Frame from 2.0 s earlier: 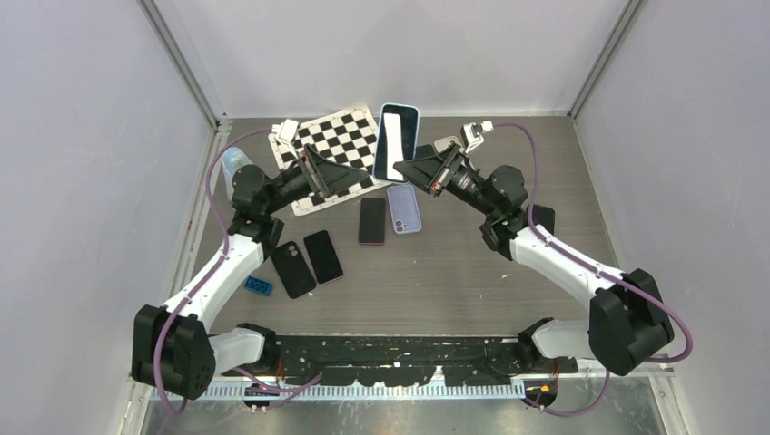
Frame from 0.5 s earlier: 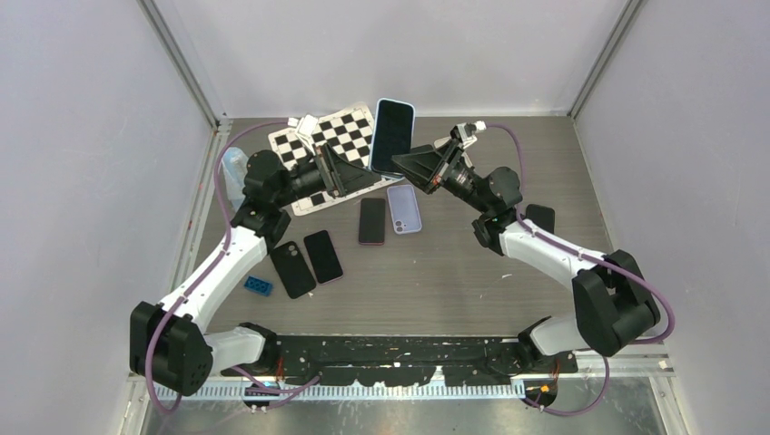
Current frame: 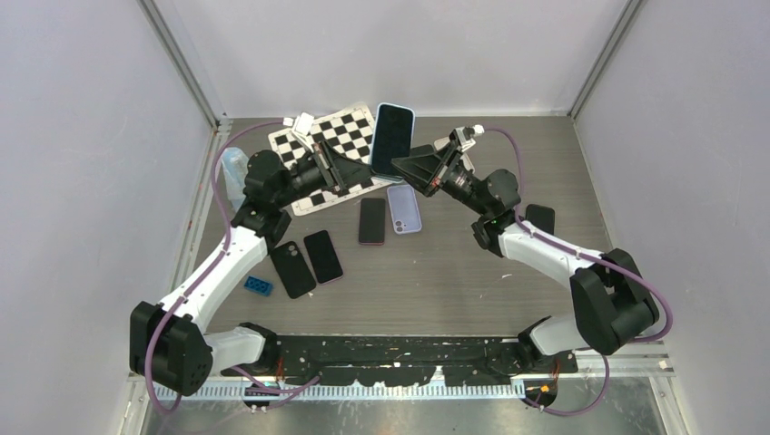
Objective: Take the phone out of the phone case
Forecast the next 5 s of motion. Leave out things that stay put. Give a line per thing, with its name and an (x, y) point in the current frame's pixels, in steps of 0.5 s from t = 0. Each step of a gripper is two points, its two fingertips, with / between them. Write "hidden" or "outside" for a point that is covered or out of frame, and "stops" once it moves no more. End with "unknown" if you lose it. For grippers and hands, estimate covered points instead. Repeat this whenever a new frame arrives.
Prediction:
light blue phone case: (392, 141) (388, 150) (366, 172) (377, 250) (389, 274) stops
black smartphone: (392, 141) (388, 150) (395, 200) (419, 251) (426, 265) (426, 270) stops
robot's left gripper: (374, 167)/(377, 167) (375, 167)/(376, 167) (349, 182)/(351, 181) (365, 258)/(367, 257) (379, 286)/(381, 285) (377, 296)/(395, 285) (364, 293)/(393, 283) (365, 245)/(398, 242) (354, 238)/(384, 234) stops
robot's right gripper: (391, 163)/(391, 164) (387, 169)/(387, 170) (397, 220)/(397, 220) (421, 266)/(422, 267) (429, 280)/(430, 281) (428, 284)/(433, 288) (439, 269)/(466, 283) (512, 204)/(539, 227) (540, 222)/(561, 248) (527, 221)/(551, 243) (517, 218)/(545, 236)

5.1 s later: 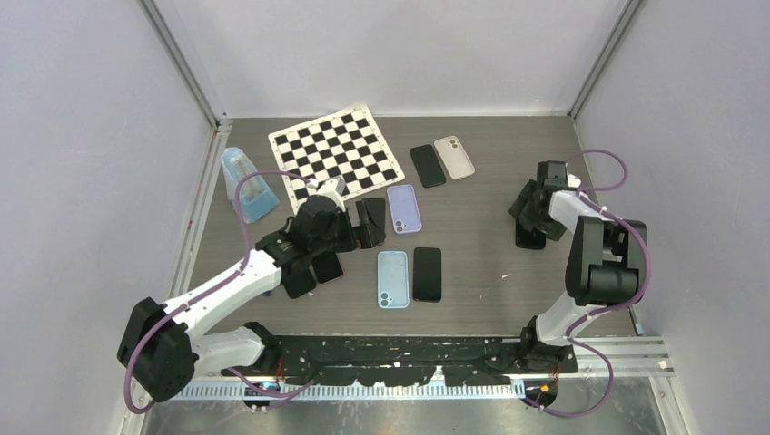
black smartphone with silver edge: (532, 224) (518, 224) (514, 222) (488, 231) (484, 233) (458, 228) (427, 222) (400, 219) (386, 225) (377, 226) (363, 211)
black phone case: (532, 224) (518, 224) (514, 222) (488, 231) (484, 233) (458, 228) (427, 222) (400, 219) (386, 225) (377, 226) (363, 211)
robot's left gripper: (354, 237)/(383, 233) (353, 237)/(383, 232) (352, 237)/(381, 231) (351, 236)/(380, 230) (342, 230)/(373, 225) (343, 229)/(374, 225) (354, 221)/(383, 217) (357, 204)/(381, 198) (365, 208)/(379, 204) (378, 211)/(381, 211) (362, 194)/(364, 193)
robot's right gripper: (516, 219)/(545, 236) (498, 220)/(525, 238) (499, 226)/(524, 238) (468, 236)/(495, 247) (471, 230)/(500, 239) (472, 226)/(496, 236) (437, 195)/(458, 202) (386, 223)/(405, 220) (368, 226)/(387, 221) (370, 231)/(390, 225) (386, 229)/(405, 218)

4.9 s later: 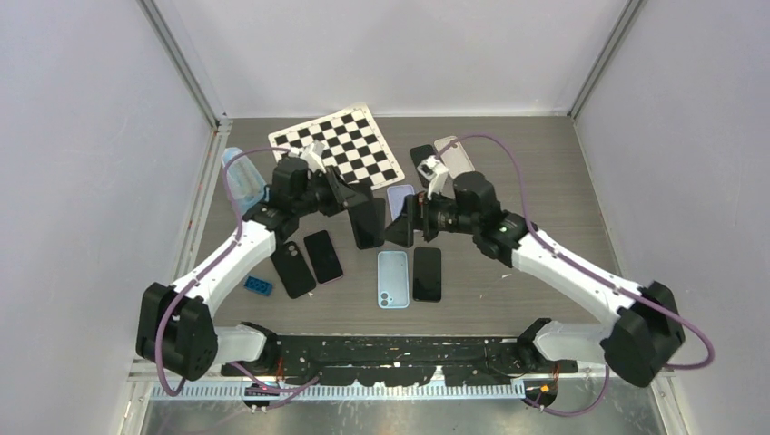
black smartphone with silver edge: (363, 216) (362, 187) (353, 172) (357, 170) (363, 168) (368, 171) (372, 176) (368, 187) (364, 199) stops
black phone case: (363, 216) (362, 187) (353, 172) (357, 170) (363, 168) (368, 171) (372, 176) (368, 187) (364, 199) stops
robot's left gripper: (364, 199)/(366, 198) (355, 169)/(356, 167) (342, 157)/(343, 155) (345, 154)/(345, 151) (352, 152)/(352, 149) (360, 155)/(360, 152) (366, 163)/(366, 160) (366, 165)/(367, 164) (370, 187)/(371, 187) stops
robot's right gripper: (382, 234)/(401, 224) (385, 209)/(395, 206) (374, 193)/(378, 196) (368, 195)/(371, 198) (368, 197)/(370, 198) (375, 202)/(377, 201) (378, 212)/(383, 210) (395, 226)/(404, 216) (377, 244)/(380, 241) (373, 240)/(374, 239) (369, 239)/(369, 238)

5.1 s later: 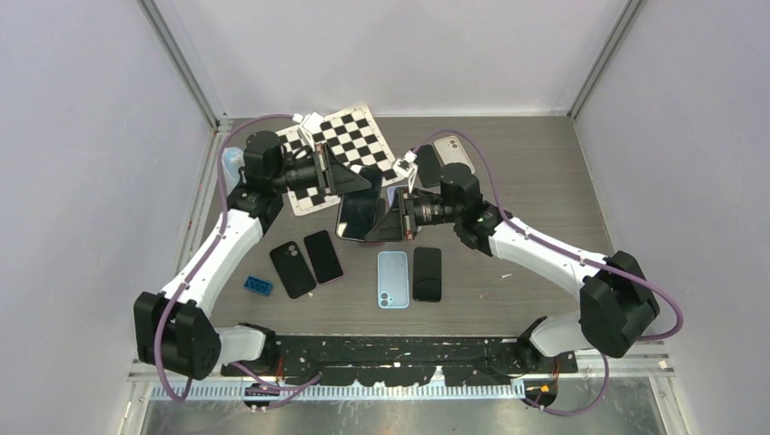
black smartphone with silver edge: (360, 203) (359, 194) (355, 192) (348, 188) (335, 182) (331, 181) (332, 180) (331, 179) (335, 181) (344, 187) (344, 185)
black phone case: (360, 203) (359, 194) (355, 192) (348, 188) (335, 182) (331, 181) (332, 180) (331, 179) (335, 181) (344, 187) (344, 185)
robot's left gripper: (370, 183)/(371, 183) (373, 175)/(374, 174) (369, 176)/(370, 173) (362, 174)/(363, 171) (345, 157)/(345, 156) (343, 158)/(344, 157) (344, 156)/(344, 156) (344, 156)/(344, 155) (343, 155)/(343, 153) (351, 165)/(352, 162) (356, 165)/(356, 163)
robot's right gripper: (366, 238)/(367, 237) (363, 231)/(365, 228) (360, 230)/(361, 227) (364, 226)/(368, 220) (363, 217)/(369, 211) (351, 223)/(354, 216) (342, 221)/(344, 218) (340, 220)/(341, 216) (337, 218)/(338, 216) (353, 207)/(353, 207) (365, 219)/(377, 210)

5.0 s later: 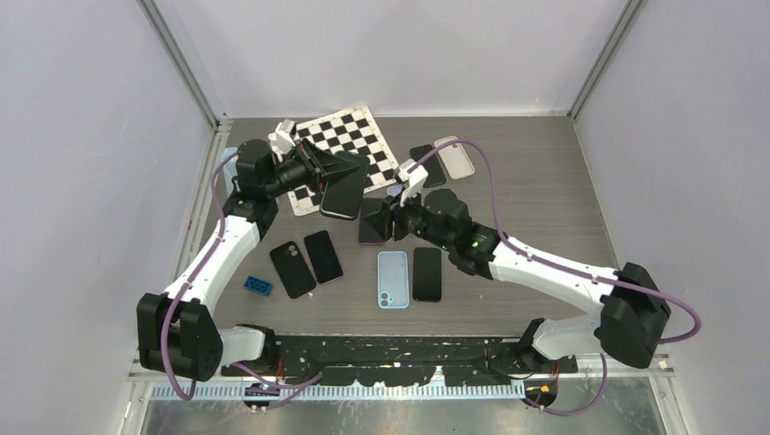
robot's right gripper: (366, 218)/(376, 210) (349, 227)/(359, 219) (351, 205)/(355, 204) (347, 210)/(352, 209) (348, 219)/(350, 218) (350, 222)/(352, 220) (354, 220)/(358, 215) (364, 225)/(381, 208) (368, 221)/(377, 213) (356, 222)/(358, 220) (356, 210)/(360, 208)

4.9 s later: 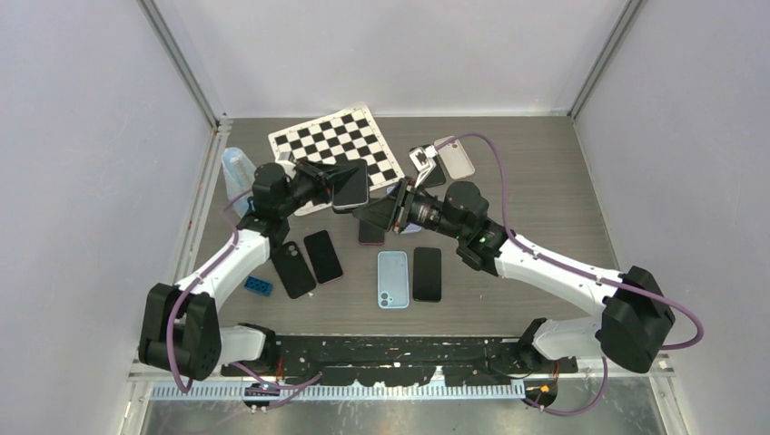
black smartphone with silver edge: (350, 184) (351, 182) (352, 181) (359, 180) (367, 178) (408, 161) (426, 154) (430, 157) (431, 157) (431, 158) (437, 166)
black phone case: (350, 186) (351, 185) (352, 183) (359, 182) (367, 178) (408, 161) (426, 154) (430, 160) (430, 161) (429, 162) (429, 171)
robot's left gripper: (357, 170)/(356, 166) (356, 168)/(355, 165) (354, 166)/(354, 163) (363, 162)/(363, 159) (372, 155)/(372, 153) (386, 177)/(391, 165) (398, 189)/(403, 182) (407, 186)/(412, 182) (407, 185)/(414, 182) (407, 184)/(413, 177) (413, 183)/(414, 182)
robot's right gripper: (356, 210)/(360, 208) (360, 200)/(365, 202) (361, 198)/(366, 202) (363, 191)/(368, 197) (370, 191)/(370, 191) (408, 176)/(408, 177) (425, 166)/(426, 167) (427, 170)/(427, 171) stops

